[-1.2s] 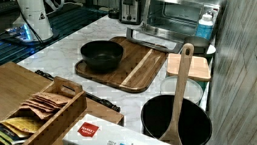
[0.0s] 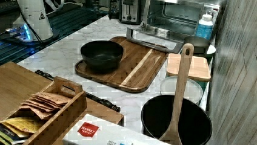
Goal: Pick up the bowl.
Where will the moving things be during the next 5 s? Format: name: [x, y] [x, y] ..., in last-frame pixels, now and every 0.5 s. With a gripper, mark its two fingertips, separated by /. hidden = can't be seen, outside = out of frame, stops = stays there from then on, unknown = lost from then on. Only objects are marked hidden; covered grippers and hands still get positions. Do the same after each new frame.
black bowl: [102, 56] [102, 56] [102, 56] [102, 56] [102, 56] [102, 56] [102, 56] [104, 54] [110, 48] [120, 36] [130, 24]
black robot gripper: outside outside [69, 26]/[95, 27] [68, 37]/[92, 38] [70, 47]/[94, 47] [74, 56]/[95, 54] [81, 61]/[94, 58] [85, 61]/[91, 58] [90, 55]/[93, 52] [99, 43]/[102, 40] [109, 31]/[112, 28]

